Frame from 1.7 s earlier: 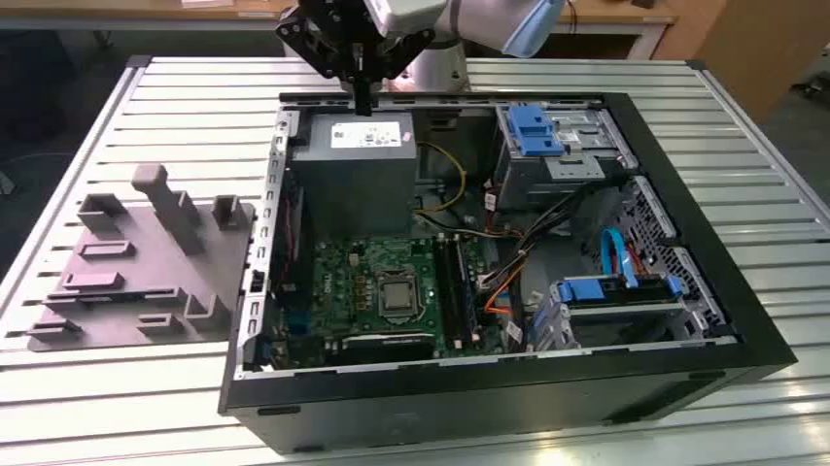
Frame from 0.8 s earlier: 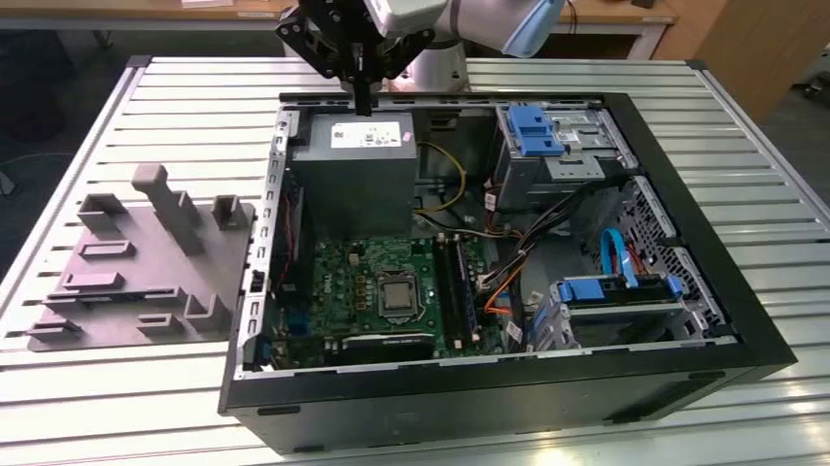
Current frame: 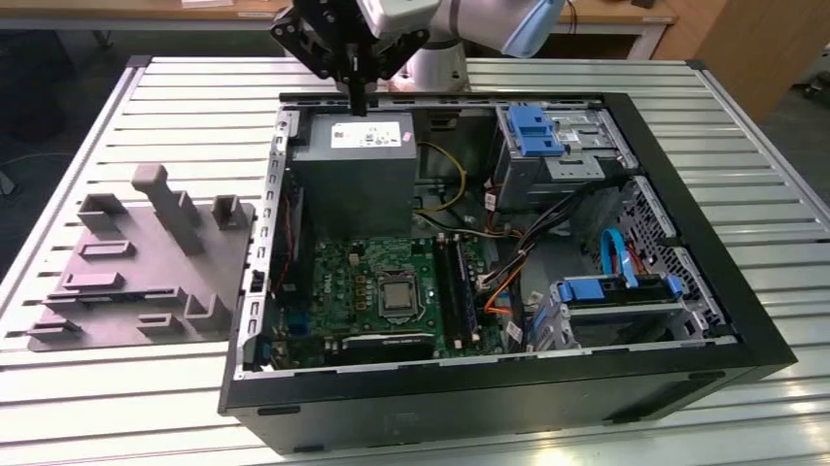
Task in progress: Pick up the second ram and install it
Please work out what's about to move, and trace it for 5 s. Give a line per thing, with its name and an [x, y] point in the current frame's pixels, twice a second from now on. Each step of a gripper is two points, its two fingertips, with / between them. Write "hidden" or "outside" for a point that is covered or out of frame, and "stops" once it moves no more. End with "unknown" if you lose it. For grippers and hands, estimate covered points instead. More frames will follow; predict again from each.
gripper: [361, 120]/[361, 120] [351, 121]/[351, 121] [337, 122]/[337, 122] [319, 124]/[319, 124] [300, 125]/[300, 125] [281, 126]/[281, 126] [260, 128]/[260, 128] [237, 130]/[237, 130] [213, 132]/[213, 132] [189, 135]/[189, 135] [167, 137]/[167, 137]

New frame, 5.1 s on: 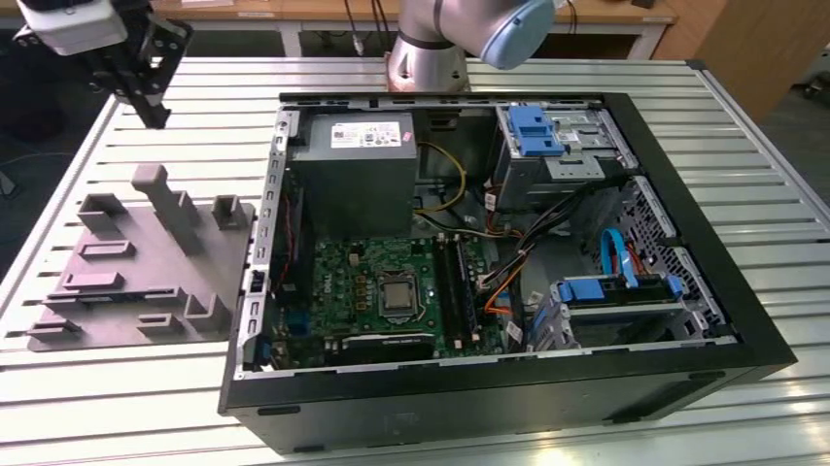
gripper: [163, 137]/[163, 137] [141, 140]/[141, 140] [120, 142]/[120, 142] [103, 145]/[103, 145] [92, 148]/[92, 148] [89, 154]/[89, 154] [88, 162]/[88, 162] [88, 171]/[88, 171] [88, 180]/[88, 180] [88, 188]/[87, 188] [88, 196]/[87, 196]

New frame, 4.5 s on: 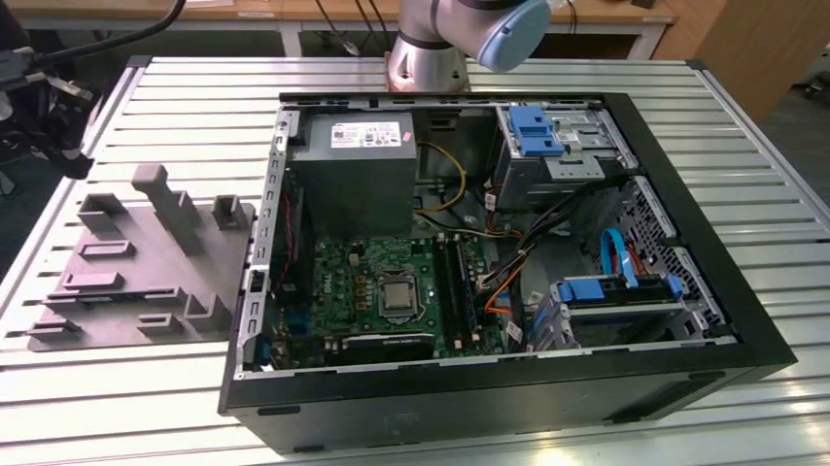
gripper: [88, 188]/[87, 188] [88, 196]/[87, 196] [87, 205]/[87, 205] [87, 214]/[87, 214] [87, 224]/[87, 224] [86, 232]/[86, 232] [86, 239]/[86, 239] [86, 245]/[85, 245] [87, 253]/[86, 253] [89, 260]/[89, 260] [90, 263]/[90, 263]

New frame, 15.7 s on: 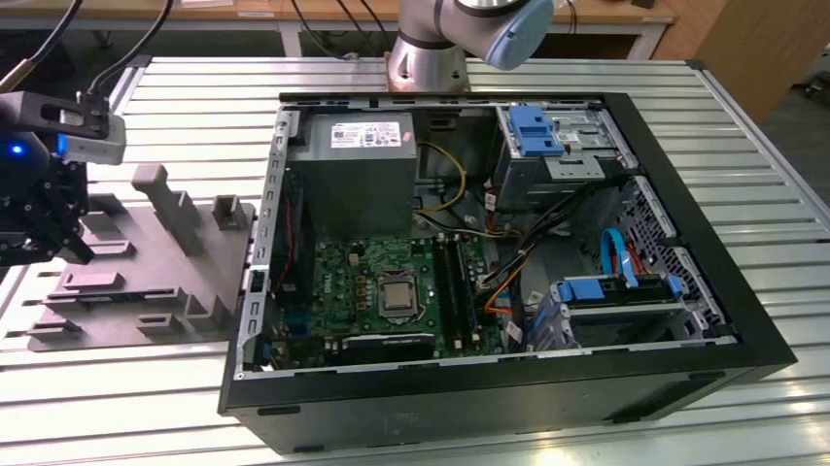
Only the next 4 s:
gripper: [90, 274]/[89, 274] [90, 274]/[90, 274] [90, 274]/[90, 274] [91, 275]/[91, 275] [93, 277]/[93, 278] [95, 280]/[95, 280] [96, 283]/[96, 283] [99, 287]/[99, 287] [101, 290]/[101, 290]

